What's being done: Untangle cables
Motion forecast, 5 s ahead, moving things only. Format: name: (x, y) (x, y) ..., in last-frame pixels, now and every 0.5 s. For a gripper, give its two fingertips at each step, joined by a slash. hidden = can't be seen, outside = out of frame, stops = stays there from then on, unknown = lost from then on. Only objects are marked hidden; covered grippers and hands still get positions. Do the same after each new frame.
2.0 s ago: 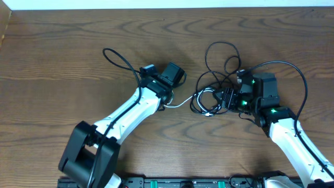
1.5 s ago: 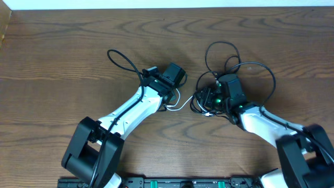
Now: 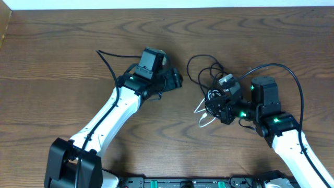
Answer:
black cable: (210, 88) (197, 101) (191, 107) (191, 107) (187, 97) (181, 88) (181, 86) (180, 85) (182, 84) (185, 83) (188, 84)
white cable: (208, 108) (188, 121) (181, 126) (181, 126) (180, 117) (183, 104) (184, 101) (185, 97) (188, 93) (191, 92) (194, 93)
robot's left gripper: (167, 83)/(183, 78) (170, 82)/(185, 79) (149, 77)/(163, 72) (131, 77)/(146, 71) (113, 90)/(125, 86) (125, 90)/(135, 87) (154, 95)/(163, 93) (179, 99)/(187, 97) (174, 98)/(175, 97) (187, 94)/(188, 94) (193, 97)/(194, 97)
robot's right gripper: (206, 103)/(206, 103) (202, 110)/(207, 105) (195, 116)/(205, 115) (176, 124)/(187, 125) (177, 109)/(177, 109) (183, 95)/(183, 95) (188, 85)/(188, 85) (191, 82)/(191, 82) (230, 70)/(231, 69) (204, 99)/(212, 99) (209, 93)/(209, 93)

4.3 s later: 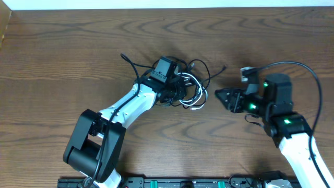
black cable: (185, 83) (184, 83) (195, 87) (205, 90) (208, 89) (208, 90) (208, 90) (208, 90) (208, 90) (208, 89) (209, 86)
white cable: (192, 91) (190, 93) (199, 94) (206, 95) (210, 97) (211, 98) (213, 98) (213, 99) (214, 99) (215, 98) (215, 90)
robot's left gripper: (185, 94)/(186, 93) (188, 95)/(189, 94) (199, 94)/(200, 94) (173, 75)/(178, 75) (183, 86)/(196, 88) (190, 106)/(205, 92) (207, 109)/(213, 92) (211, 114)/(215, 101) (209, 112)/(213, 99) (214, 108)/(216, 103) (215, 96)/(216, 95)
robot's right gripper: (215, 92)/(222, 92) (200, 94)/(205, 95) (218, 96)/(218, 96) (249, 98)/(249, 98) (245, 96)/(248, 98) (242, 95)/(250, 99) stops

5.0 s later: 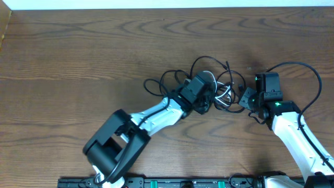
black cable: (209, 86) (198, 83) (195, 80) (201, 86) (198, 92) (192, 94) (193, 95) (207, 99) (208, 99) (206, 98) (203, 97)
white cable: (215, 90) (201, 78) (200, 71) (203, 78) (195, 84) (189, 86) (189, 87) (184, 83) (183, 89) (183, 97) (183, 103)
robot's left gripper: (215, 96)/(216, 95) (202, 72)/(202, 72) (206, 70)/(206, 69) (212, 65)/(212, 65) (178, 64)/(179, 64) (175, 64)/(175, 64) (179, 65)/(179, 64) (140, 49)/(140, 48) (150, 73)/(159, 67) (174, 96)/(184, 86) (191, 106)/(196, 99)
robot's right gripper: (241, 95)/(251, 100) (224, 95)/(235, 100) (199, 96)/(210, 102) (217, 97)/(225, 102) (250, 97)/(256, 103) (211, 93)/(221, 98) (210, 105)/(220, 107) (236, 104)/(247, 109) (214, 90)/(226, 94) (222, 93)/(237, 96) (235, 95)/(252, 101)

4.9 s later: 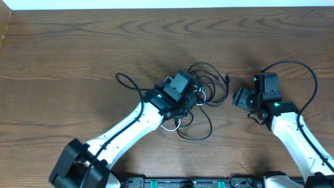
black cable: (204, 97) (203, 97) (202, 95) (204, 93) (204, 92) (204, 90) stops
white cable: (183, 103) (183, 103) (182, 102) (184, 100) (184, 99) (184, 97) (183, 95) stops
robot's left gripper: (189, 107)/(195, 100) (195, 106)/(198, 103) (196, 107)/(198, 104) (200, 109)/(204, 104) (202, 109)/(206, 104) (202, 107)/(206, 102) (199, 104)/(204, 98) (196, 98)/(201, 93) (196, 99)/(200, 95) (198, 99)/(199, 96) (199, 97)/(199, 96)

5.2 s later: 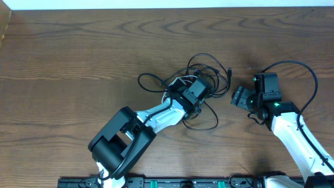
black cable: (202, 88) (201, 91) (201, 91) (201, 91) (200, 90) (200, 90) (198, 92) (204, 103) (226, 97) stops
white cable: (183, 93) (185, 92) (186, 92) (185, 92) (183, 91) (183, 91) (184, 89) (193, 97) (224, 100) stops
robot's left gripper: (198, 97)/(199, 96) (196, 90)/(197, 90) (191, 98)/(198, 90) (195, 106)/(200, 98) (197, 104)/(198, 102) (199, 96)/(200, 95) (201, 96)/(201, 95) (188, 90)/(189, 89) (137, 82)/(142, 77) (168, 81)/(187, 73) (214, 99)/(224, 84)
robot's right gripper: (234, 94)/(253, 102) (222, 93)/(238, 101) (215, 98)/(232, 105) (217, 97)/(235, 104) (217, 97)/(235, 104) (215, 96)/(233, 104) (209, 91)/(223, 101) (215, 101)/(215, 101) (260, 100)/(260, 100) (254, 98)/(264, 107) (253, 100)/(264, 110)

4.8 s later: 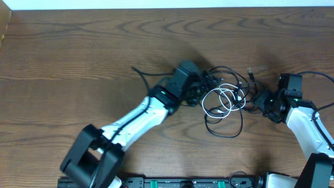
black cable: (226, 97) (226, 97) (226, 97) (226, 97) (219, 92) (191, 76) (194, 87) (196, 94) (197, 92) (198, 91) (211, 86)
white cable: (224, 100) (224, 100) (224, 100) (223, 100) (212, 91) (187, 70) (192, 73) (193, 73) (188, 69) (184, 66) (192, 64)
robot's left gripper: (205, 93)/(219, 81) (223, 91)/(228, 78) (222, 91)/(223, 85) (223, 88)/(223, 87) (212, 73)/(212, 72) (184, 55)/(185, 54) (196, 57)/(197, 57) (206, 56)/(206, 56) (184, 42)/(185, 41) (189, 54)/(190, 54) (198, 53)/(198, 53)
robot's right gripper: (253, 98)/(264, 109) (253, 100)/(264, 111) (252, 100)/(264, 111) (252, 100)/(265, 111) (253, 100)/(265, 111) (251, 96)/(265, 108) (209, 88)/(221, 97) (207, 88)/(221, 98) (254, 95)/(268, 107) (223, 80)/(237, 88) (191, 91)/(208, 95)

